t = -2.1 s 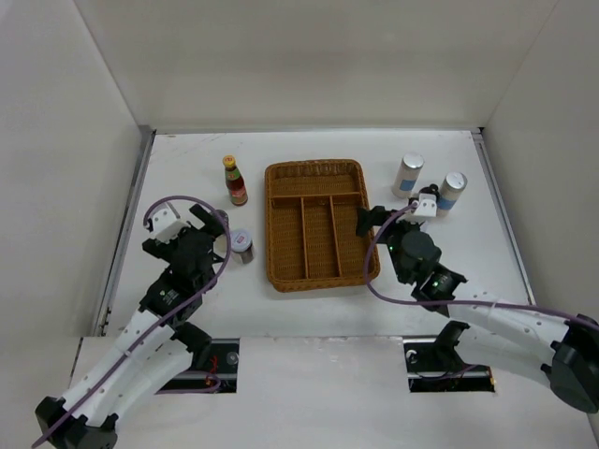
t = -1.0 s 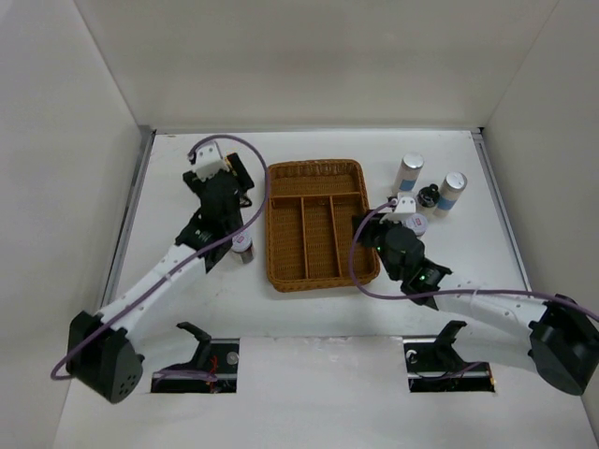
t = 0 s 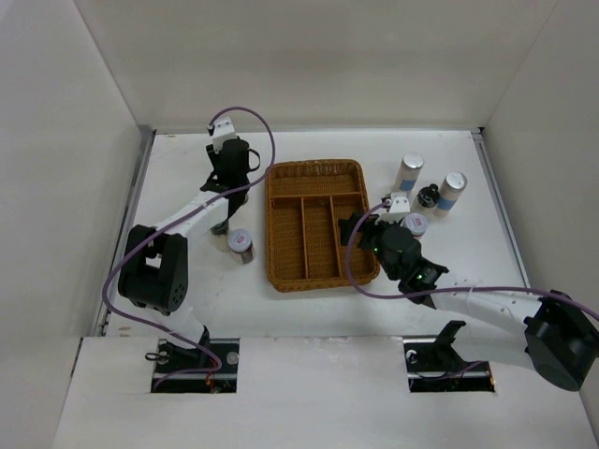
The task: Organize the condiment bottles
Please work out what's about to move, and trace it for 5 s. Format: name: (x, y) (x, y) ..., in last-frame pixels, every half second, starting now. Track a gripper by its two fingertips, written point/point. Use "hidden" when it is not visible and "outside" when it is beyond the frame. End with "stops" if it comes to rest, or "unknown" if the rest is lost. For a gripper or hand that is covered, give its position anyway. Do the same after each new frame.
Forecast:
yellow-capped sauce bottle: (235, 181) (250, 166) (280, 166) (285, 166) stops
grinder with dark clear lid: (220, 231) (220, 231) (220, 231) (220, 231) hidden hidden hidden hidden hidden (285, 205) (285, 205)
robot's left gripper: (225, 161)/(235, 157) (235, 129)/(246, 126) (273, 140)/(284, 138) (269, 147)/(295, 144) (226, 165)/(259, 155) (202, 229)/(231, 217) (202, 216)/(224, 208) (260, 184)/(283, 181) (272, 198)/(297, 196) (231, 191)/(263, 181) (221, 237)/(247, 230)

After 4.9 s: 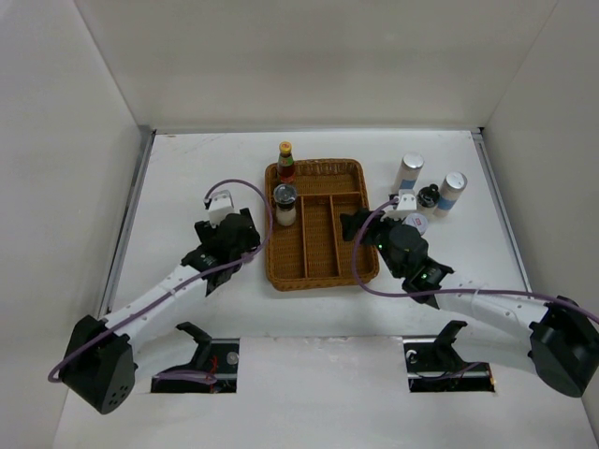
small white-lidded jar: (241, 246) (248, 249) hidden hidden hidden hidden hidden (285, 239) stops
small white-lidded jar: (414, 229) (414, 229) (414, 229) (414, 229) (414, 229) hidden hidden hidden hidden (318, 176) (319, 179)
robot's left gripper: (219, 238)/(247, 230) (224, 235)/(249, 227) (235, 238)/(260, 233) (228, 236)/(250, 232) (269, 219)/(291, 220) (274, 228)/(298, 229) (239, 216)/(271, 209) (230, 227)/(260, 216) (223, 229)/(252, 216) stops
robot's right gripper: (341, 214)/(370, 213) (341, 215)/(370, 213) (340, 216)/(369, 214) (340, 215)/(369, 214) (342, 213)/(371, 212) (370, 207)/(396, 211) (410, 215)/(441, 227) (402, 221)/(423, 229) (359, 175)/(383, 177) (307, 171)/(328, 169) (307, 174)/(335, 172)

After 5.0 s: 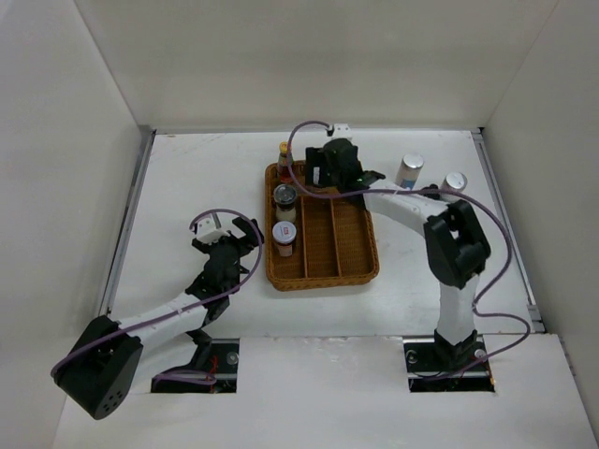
tall blue-labelled shaker: (408, 175) (408, 175) (408, 175) (408, 175) (403, 173) (338, 193) (320, 205) stops
robot's right gripper: (308, 172)/(337, 170) (395, 172)/(426, 182) (406, 147)/(437, 155) (398, 152)/(427, 158) (399, 160)/(420, 163) (321, 169)/(342, 165) (305, 190)/(331, 184) (370, 154)/(403, 158) (416, 186)/(445, 196) (413, 192)/(434, 200) (347, 200)/(372, 198)

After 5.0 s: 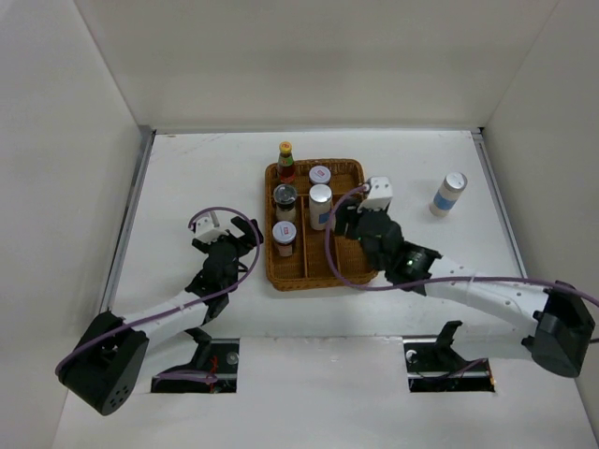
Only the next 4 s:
tall blue-labelled shaker: (448, 194) (448, 194) hidden (447, 193) (433, 191) (359, 186) (350, 201) stops
robot's left gripper: (226, 233)/(254, 220) (225, 231)/(252, 218) (224, 231)/(252, 218) (226, 232)/(253, 219) (225, 232)/(252, 219) (218, 232)/(246, 217) (218, 233)/(246, 217) (215, 224)/(242, 206) (209, 223)/(236, 203)
robot's right gripper: (336, 209)/(360, 206) (305, 248)/(332, 239) (405, 165)/(437, 177) (443, 172)/(472, 185) (433, 176)/(453, 184) (353, 175)/(375, 176) (339, 189)/(367, 189) (376, 193)/(405, 203) (400, 211)/(423, 227)

